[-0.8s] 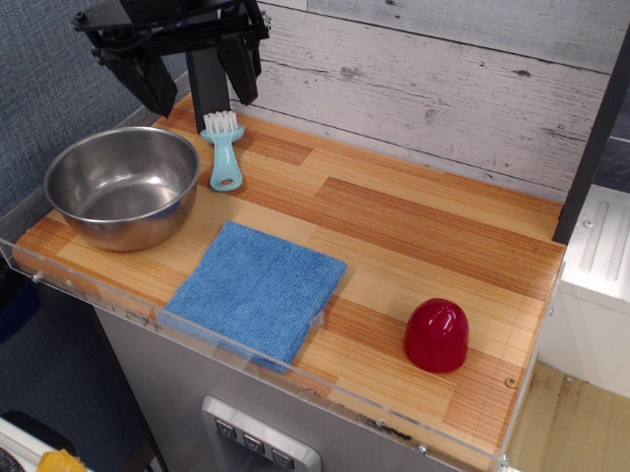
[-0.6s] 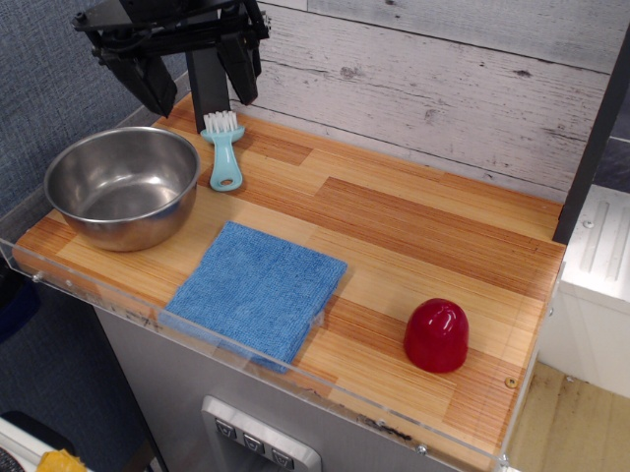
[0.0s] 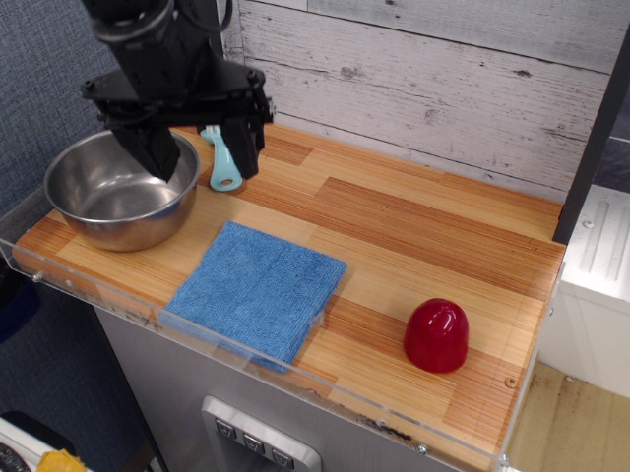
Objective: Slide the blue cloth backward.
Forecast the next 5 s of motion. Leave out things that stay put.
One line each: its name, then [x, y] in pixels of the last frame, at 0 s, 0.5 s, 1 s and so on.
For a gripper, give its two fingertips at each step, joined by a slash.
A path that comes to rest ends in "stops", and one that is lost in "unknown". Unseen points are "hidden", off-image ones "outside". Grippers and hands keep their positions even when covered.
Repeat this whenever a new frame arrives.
blue cloth: [256, 293] [256, 293] [256, 293] [256, 293] [259, 290] [269, 276] [305, 236] [342, 199] [357, 188] [365, 187] [366, 187]
black gripper: [166, 181]/[249, 178] [164, 221]/[242, 231] [163, 261]/[235, 278] [186, 288]/[255, 309] [209, 297]/[275, 319] [225, 290]/[290, 309] [264, 250]/[328, 265] [304, 210]/[367, 221] [322, 196]/[385, 206] [328, 182]/[392, 190] [324, 145]/[393, 149]

